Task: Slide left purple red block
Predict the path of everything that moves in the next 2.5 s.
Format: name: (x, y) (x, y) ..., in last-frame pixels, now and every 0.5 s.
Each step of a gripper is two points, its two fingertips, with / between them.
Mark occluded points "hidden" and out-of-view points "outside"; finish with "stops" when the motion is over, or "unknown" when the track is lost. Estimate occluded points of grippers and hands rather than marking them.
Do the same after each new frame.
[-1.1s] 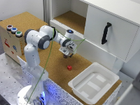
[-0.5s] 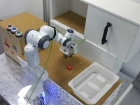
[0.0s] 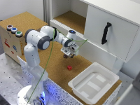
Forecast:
dark purple block: (65, 56) (64, 56) (62, 54) (59, 53) (55, 52) (54, 51)
gripper: (70, 54)/(70, 54) (68, 53)/(67, 53) (65, 52)/(65, 52) (61, 51)/(61, 51) (58, 50)/(58, 50) (58, 49)/(58, 49)

